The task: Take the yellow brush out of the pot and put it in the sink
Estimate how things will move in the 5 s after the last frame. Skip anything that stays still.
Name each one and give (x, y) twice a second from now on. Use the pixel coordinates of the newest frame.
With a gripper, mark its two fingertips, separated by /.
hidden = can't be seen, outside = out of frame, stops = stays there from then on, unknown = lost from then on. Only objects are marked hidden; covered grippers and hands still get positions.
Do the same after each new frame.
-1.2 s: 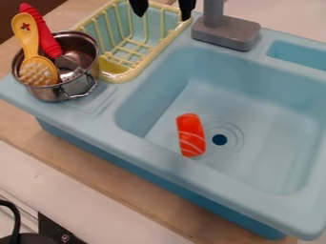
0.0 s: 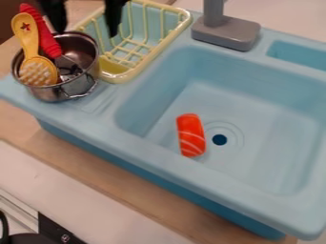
yellow dish brush: (33, 53) (33, 53) (33, 53) (33, 53) (33, 53) (35, 53) (38, 53) (41, 53) (45, 50) (50, 42) (54, 28)
black gripper: (60, 33)/(113, 37) (17, 52)/(71, 48) (4, 52)/(54, 45) (9, 56)/(59, 50) (14, 61)/(64, 54) (18, 62)/(63, 56) (23, 61)/(61, 57) (28, 60)/(60, 57) (33, 55)/(61, 54) (38, 43)/(65, 44) (41, 29)/(71, 31)

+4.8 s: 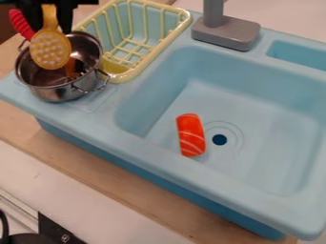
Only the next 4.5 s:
yellow dish brush: (50, 31) (67, 24) (109, 25) (152, 44) (173, 61) (183, 69) (193, 76) (200, 81) stops
black gripper: (37, 32)/(66, 34) (53, 24)/(84, 26) (95, 25)/(125, 28) (139, 44)/(167, 47) (158, 63)/(187, 65) (166, 71)/(198, 72) (174, 79)/(209, 80) (179, 85)/(219, 86) (175, 82)/(220, 83) (172, 73)/(217, 74)

